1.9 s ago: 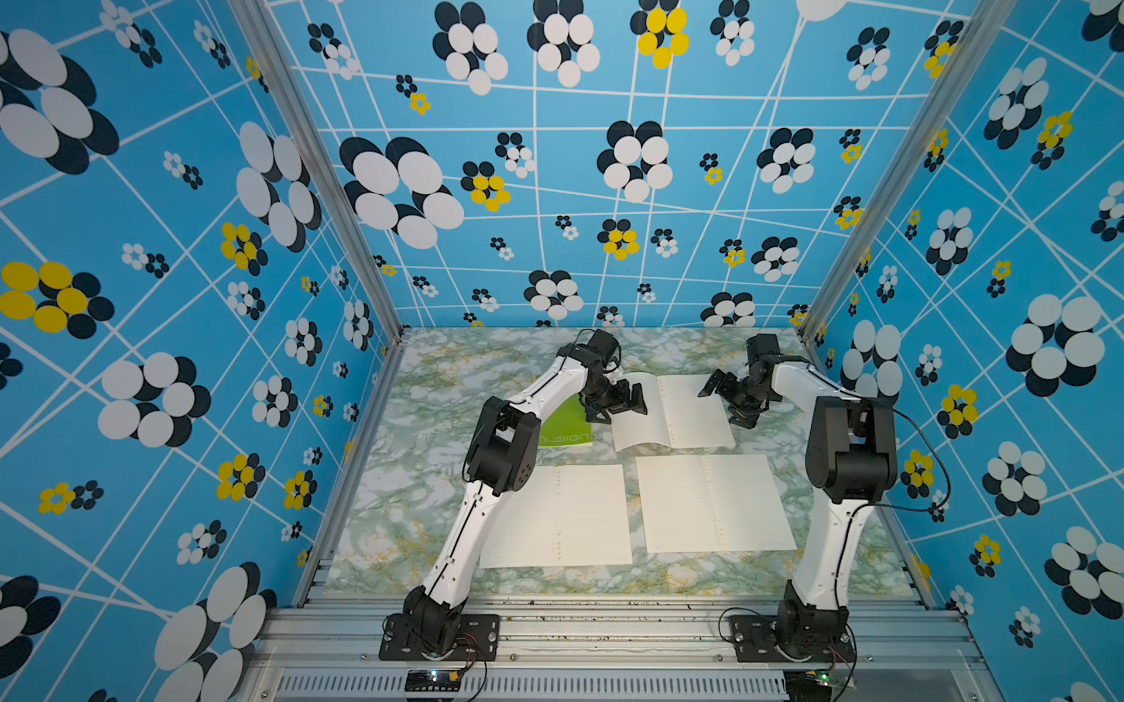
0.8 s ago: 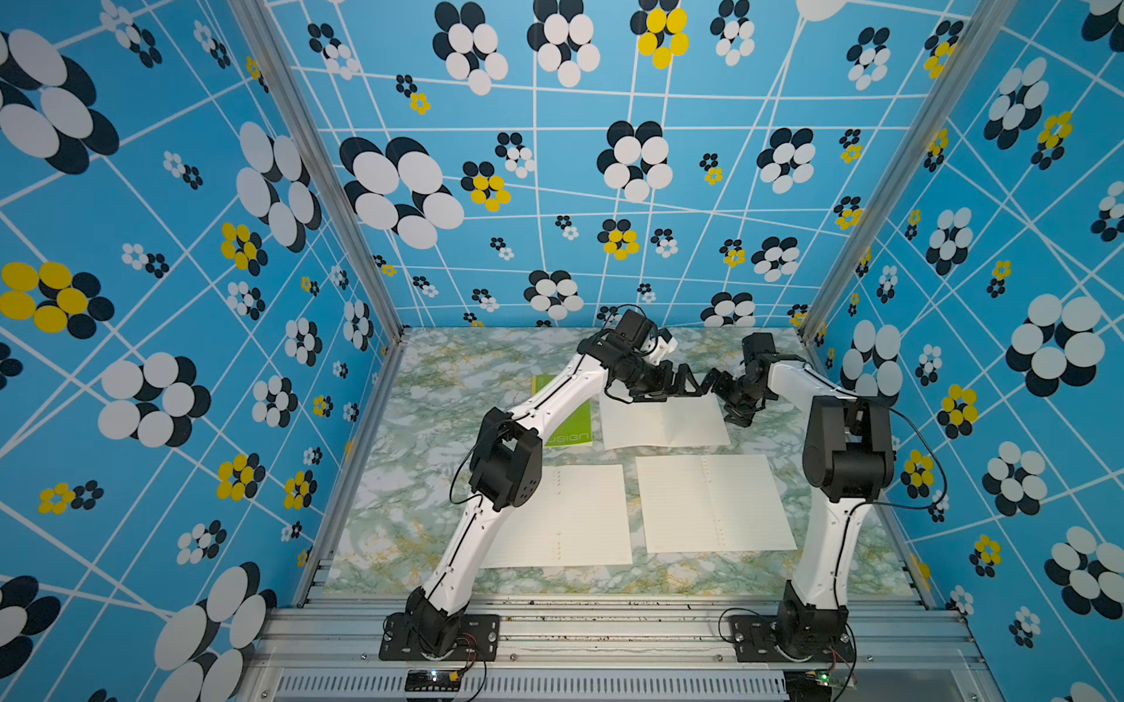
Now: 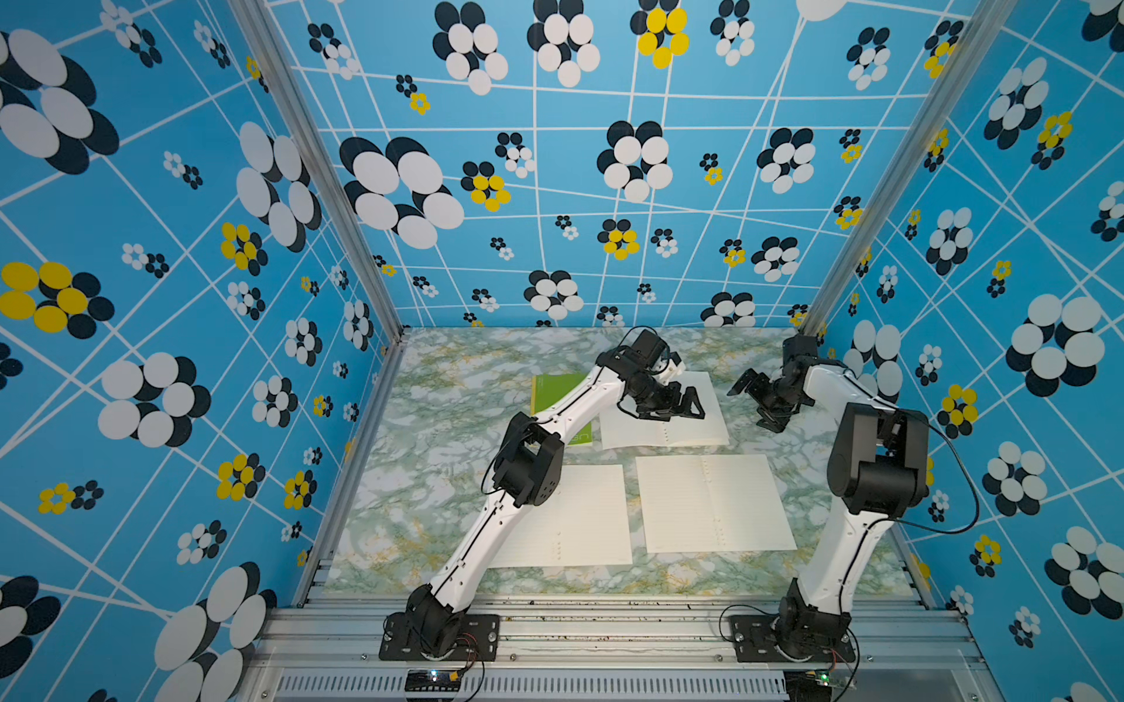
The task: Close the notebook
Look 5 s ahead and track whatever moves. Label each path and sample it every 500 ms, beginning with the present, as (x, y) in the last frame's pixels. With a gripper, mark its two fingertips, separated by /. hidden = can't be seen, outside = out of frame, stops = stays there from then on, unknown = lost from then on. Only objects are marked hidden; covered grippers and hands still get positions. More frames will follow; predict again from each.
orange notebook: (662, 409) (662, 409) (662, 409) (662, 409) (662, 409) (662, 409) (661, 409) (668, 409) (675, 407) (686, 406) (689, 404)
robot's left gripper: (671, 417)/(704, 414) (619, 405)/(651, 399) (600, 414)/(635, 410) (592, 424)/(628, 421) (594, 426)/(631, 425) (594, 427)/(631, 422) (601, 427)/(638, 420) (616, 426)/(651, 416) (631, 414)/(666, 405) (659, 410)/(694, 406) (673, 415)/(707, 415)
robot's right gripper: (729, 394)/(757, 422) (715, 391)/(740, 420) (704, 388)/(731, 415) (699, 392)/(729, 416) (696, 395)/(727, 418) (691, 397)/(723, 418) (687, 397)/(719, 418) (687, 397)/(719, 418) (687, 397)/(719, 418) (698, 397)/(729, 419) (718, 397)/(749, 422)

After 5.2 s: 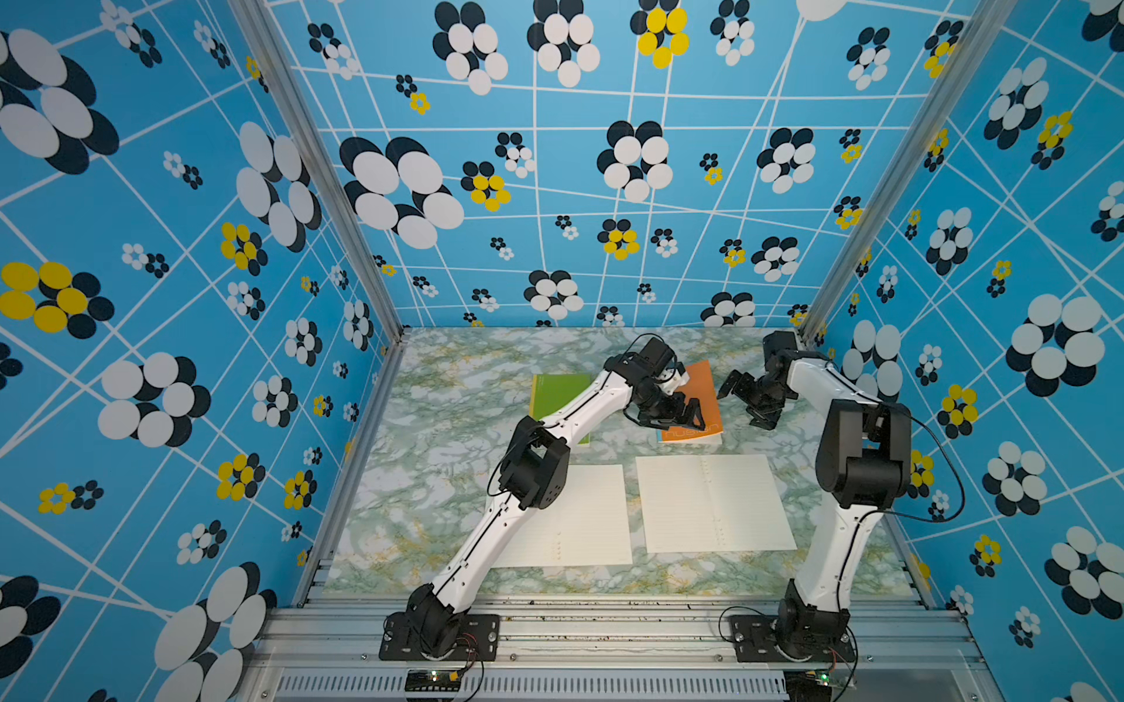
robot's left gripper: (670, 426)/(704, 426) (654, 423)/(688, 423) (625, 397)/(658, 395) (561, 396)/(594, 388) (510, 401)/(541, 387) (487, 413)/(518, 399) (476, 426)/(507, 411) (469, 441)/(501, 428) (459, 459)/(495, 451) (465, 491)/(501, 486) (469, 501)/(507, 497)
robot's right gripper: (719, 397)/(750, 422) (721, 392)/(751, 418) (710, 374)/(737, 401) (686, 382)/(715, 404) (680, 385)/(710, 407) (678, 381)/(707, 403) (677, 381)/(706, 402) (692, 382)/(725, 403) (646, 421)/(683, 438) (609, 474)/(648, 487) (599, 496)/(639, 509)

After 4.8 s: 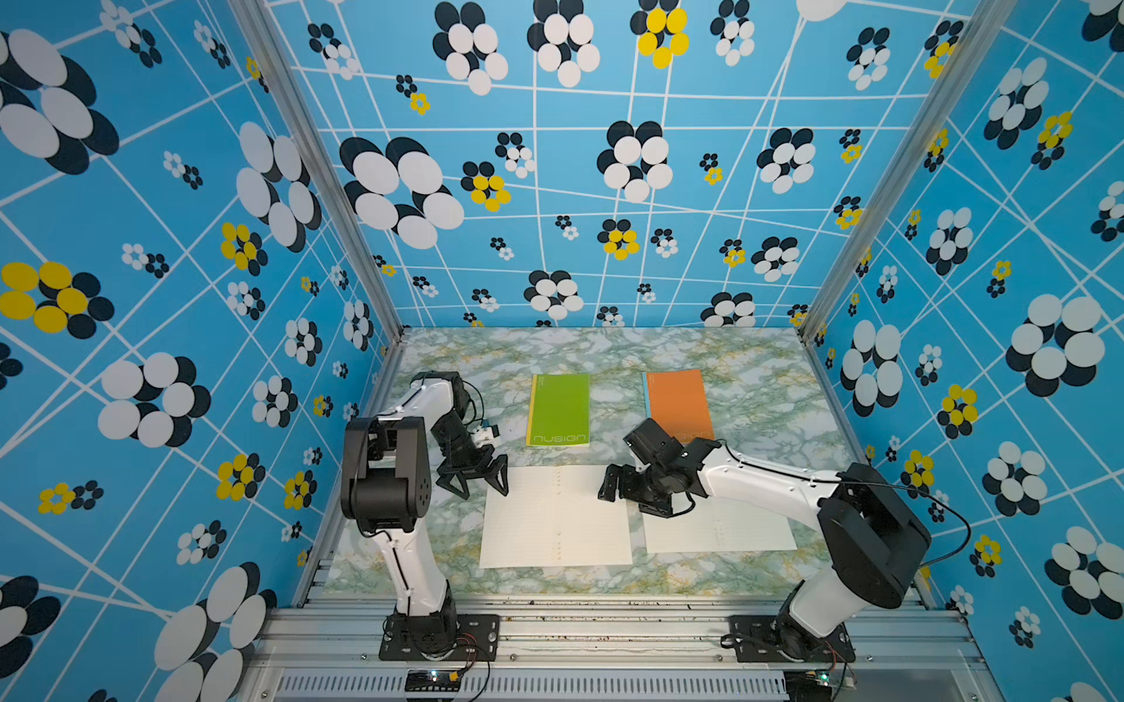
robot's left gripper: (469, 498)/(506, 495) (472, 504)/(509, 500) (473, 508)/(512, 502) (475, 508)/(514, 502) (480, 506)/(518, 498) (504, 492)/(538, 486) (530, 492)/(560, 494) (515, 465)/(544, 465) (475, 482)/(505, 472) (465, 497)/(497, 488) (467, 505)/(502, 499)
robot's right gripper: (600, 495)/(639, 508) (597, 499)/(636, 512) (587, 497)/(626, 510) (582, 498)/(621, 511) (577, 497)/(616, 509) (577, 496)/(615, 509) (583, 497)/(622, 509) (603, 479)/(644, 491) (596, 484)/(636, 496) (584, 490)/(622, 502) (578, 490)/(616, 502)

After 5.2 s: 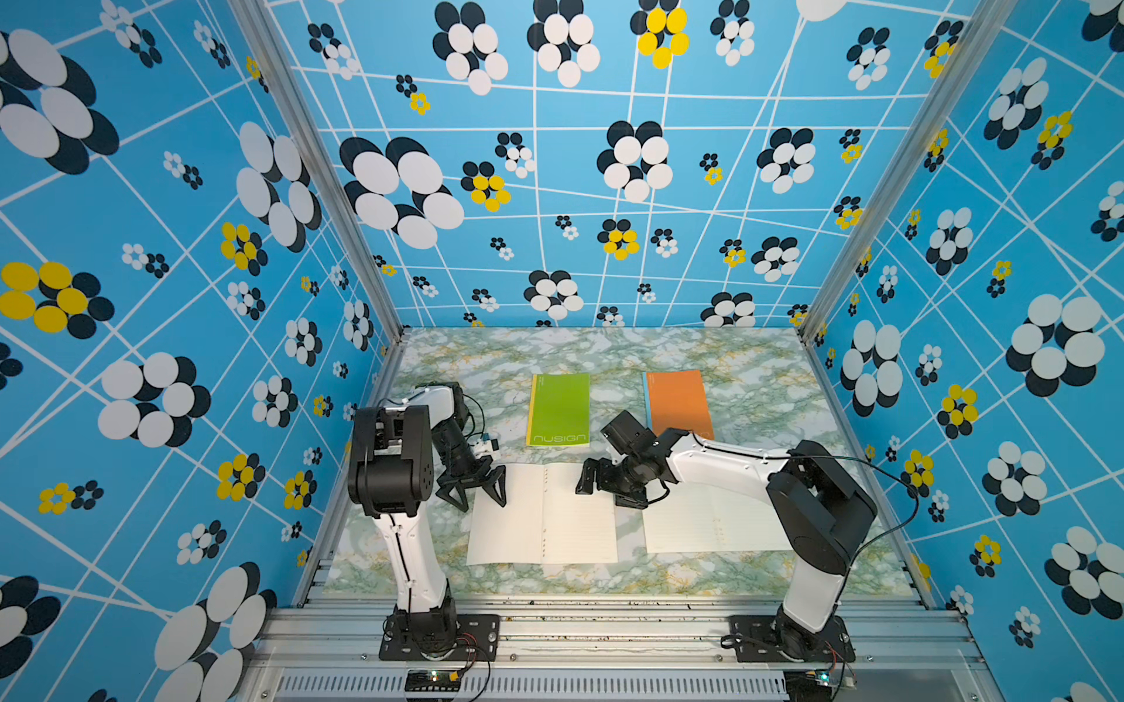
purple notebook: (544, 512) (540, 511) (544, 508) (556, 505) (566, 506) (567, 507) (567, 507) (567, 507) (566, 508) (555, 511) (555, 511)
robot's left gripper: (468, 510)/(504, 506) (469, 514)/(507, 511) (480, 498)/(516, 496) (512, 491)/(543, 494) (546, 497)/(573, 509) (580, 507)/(608, 519) (590, 504)/(619, 513) (611, 498)/(639, 509) (610, 502)/(640, 513) (595, 501)/(626, 509) (608, 505)/(641, 515)
robot's right gripper: (577, 491)/(615, 503) (571, 492)/(609, 504) (570, 491)/(608, 503) (568, 489)/(606, 501) (593, 471)/(631, 483) (637, 457)/(676, 474) (672, 453)/(711, 473) (676, 454)/(715, 475) (679, 455)/(718, 477) (679, 455)/(718, 476) (722, 452)/(757, 482)

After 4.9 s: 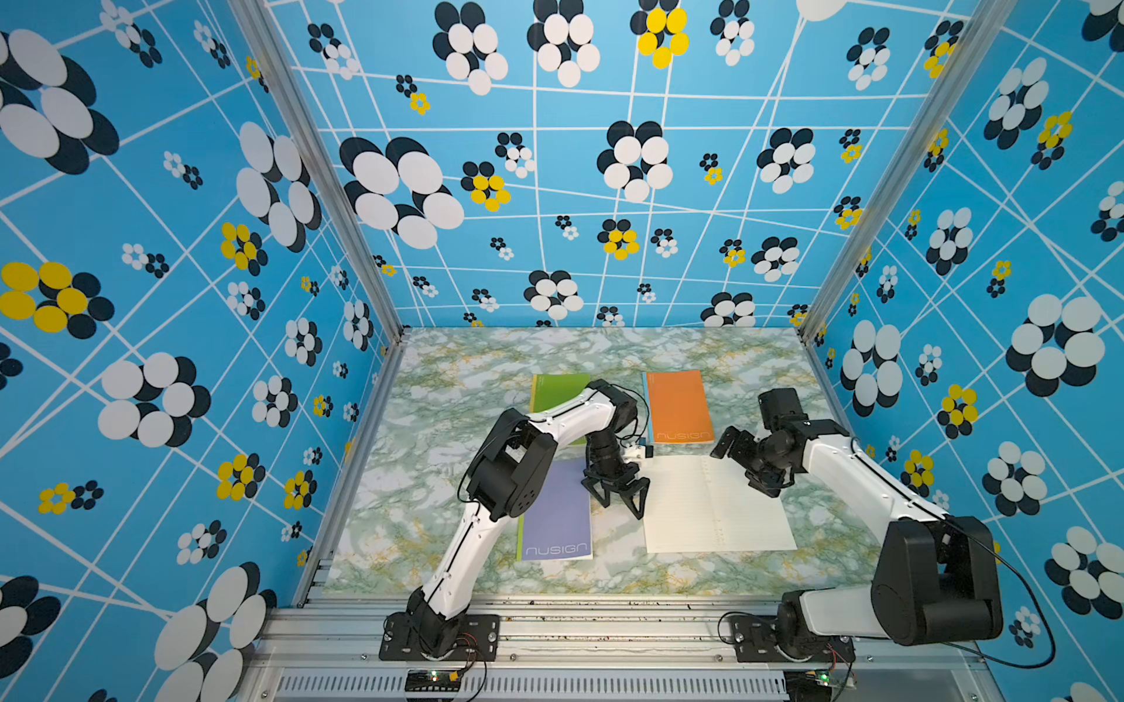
green notebook: (711, 504) (711, 504) (711, 504) (710, 504) (702, 504) (699, 504) (698, 503) (692, 502) stops
robot's left gripper: (608, 506)/(640, 517) (612, 495)/(650, 501) (609, 488)/(651, 485) (611, 492)/(653, 483) (612, 494)/(654, 484) (614, 496)/(656, 485) (618, 498)/(661, 491) (619, 498)/(662, 492) (620, 496)/(664, 492) (634, 482)/(678, 485) (665, 472)/(709, 481)
robot's right gripper: (713, 454)/(749, 482) (758, 451)/(789, 486) (763, 459)/(792, 496) (756, 465)/(784, 501) (742, 469)/(771, 504) (744, 472)/(776, 507) (739, 470)/(771, 503) (727, 464)/(758, 495) (721, 462)/(753, 492) stops

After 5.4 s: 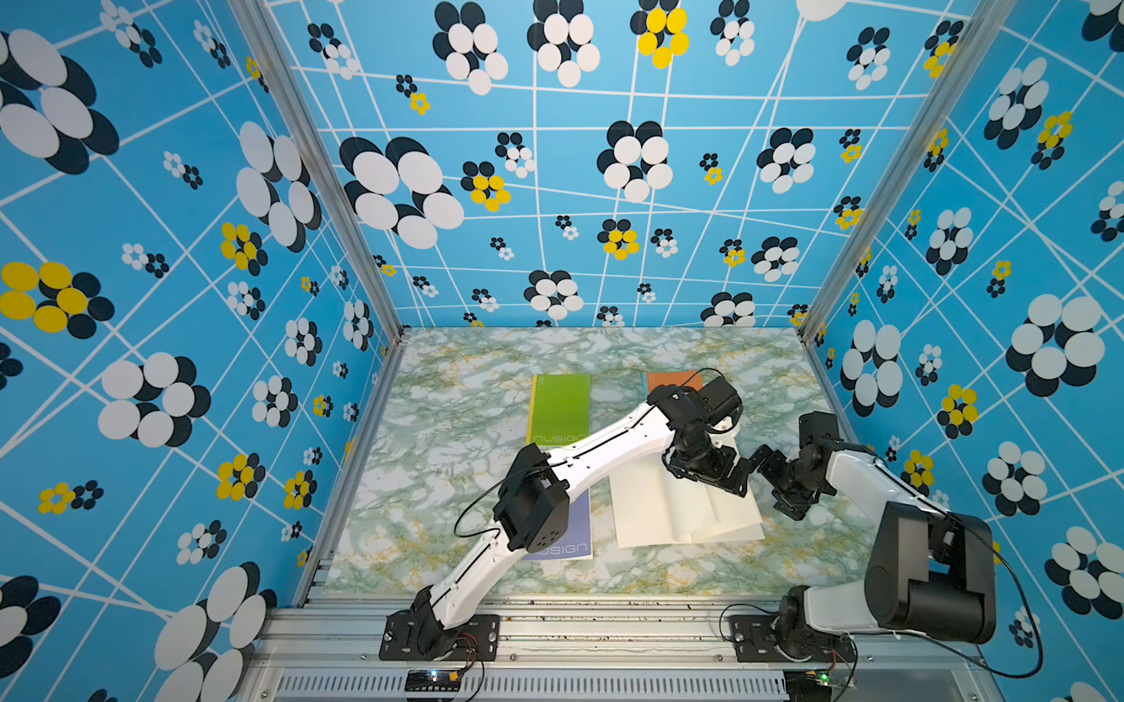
green notebook: (685, 495) (686, 495) (685, 495) (683, 495) (683, 495) (683, 495) (685, 495) (690, 495) (711, 491) (711, 491) (701, 497)
robot's left gripper: (698, 478)/(743, 493) (697, 487)/(740, 503) (660, 466)/(702, 479) (609, 468)/(650, 475) (606, 481)/(645, 485) (603, 490)/(642, 490) (610, 489)/(650, 483) (624, 494)/(665, 492) (653, 472)/(695, 476) (690, 472)/(733, 482) (696, 494)/(738, 507)
robot's right gripper: (742, 471)/(775, 505) (757, 463)/(792, 497) (748, 465)/(780, 498) (742, 465)/(774, 499) (738, 465)/(770, 498) (730, 463)/(761, 495) (723, 460)/(755, 491) (717, 457)/(748, 487) (717, 457)/(748, 487) (741, 466)/(773, 500) (747, 470)/(780, 504)

